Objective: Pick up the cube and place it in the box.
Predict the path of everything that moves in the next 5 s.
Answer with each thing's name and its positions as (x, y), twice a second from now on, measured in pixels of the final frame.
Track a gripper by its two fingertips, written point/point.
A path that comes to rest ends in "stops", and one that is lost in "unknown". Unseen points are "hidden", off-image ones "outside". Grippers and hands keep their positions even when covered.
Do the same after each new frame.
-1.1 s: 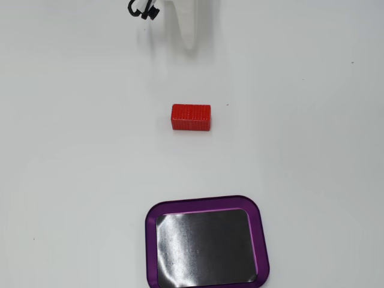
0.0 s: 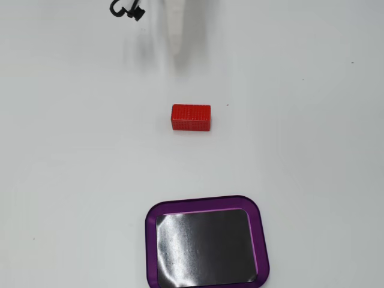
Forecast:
red rectangular block: (191, 118) (191, 118) (191, 118) (191, 118) (191, 108) (201, 113) (213, 124) (220, 154) (217, 200) (214, 205) (214, 236)
white robot gripper: (175, 54)/(176, 49) (159, 80)/(170, 59) (161, 107)/(174, 74) (189, 136)/(192, 97) (197, 125)/(197, 100) (210, 128)/(209, 110) (226, 136)/(224, 121) (233, 167)/(230, 152) (228, 217)/(225, 197) (224, 214)/(221, 194) (223, 208)/(220, 188)

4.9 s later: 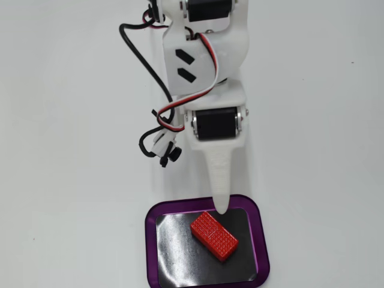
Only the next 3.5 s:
white robot gripper: (221, 212)/(219, 191) (219, 140)/(218, 129) (211, 61)/(211, 60) outside (189, 53)/(189, 49) (190, 46)/(190, 43) stops

